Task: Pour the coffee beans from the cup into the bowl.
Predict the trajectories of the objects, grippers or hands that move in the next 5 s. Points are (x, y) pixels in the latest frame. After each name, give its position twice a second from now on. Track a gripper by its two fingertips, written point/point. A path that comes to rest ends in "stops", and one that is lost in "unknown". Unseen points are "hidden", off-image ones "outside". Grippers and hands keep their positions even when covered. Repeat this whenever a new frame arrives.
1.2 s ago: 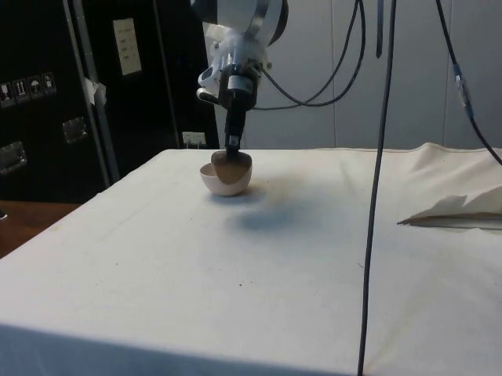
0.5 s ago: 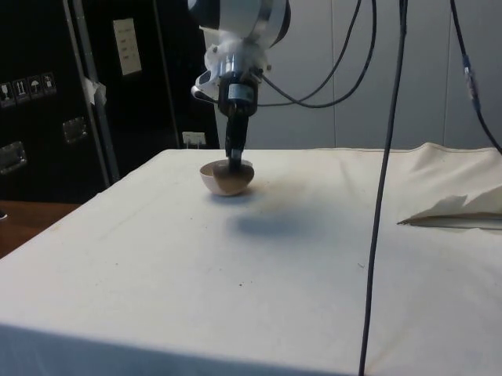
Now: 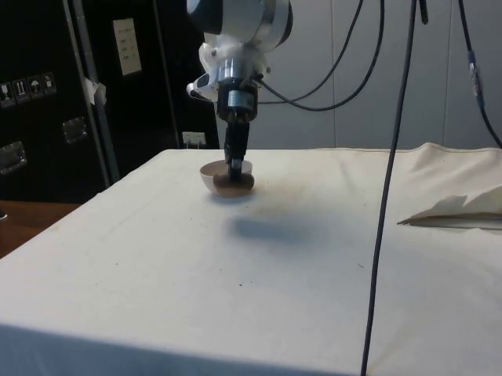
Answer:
small brown cup: (234, 185) (235, 190) (235, 194) (236, 199) (240, 203) (244, 207) (247, 211) (246, 214) (244, 222) stops
black robot gripper: (235, 183)/(234, 179) (237, 190)/(235, 185) (238, 196)/(235, 191) (239, 202)/(236, 197) (244, 207)/(240, 202) (249, 212)/(244, 207) (252, 217)/(247, 211) (252, 222)/(246, 215) (251, 230)/(245, 223) (257, 230)/(240, 217) (249, 212)/(231, 195)

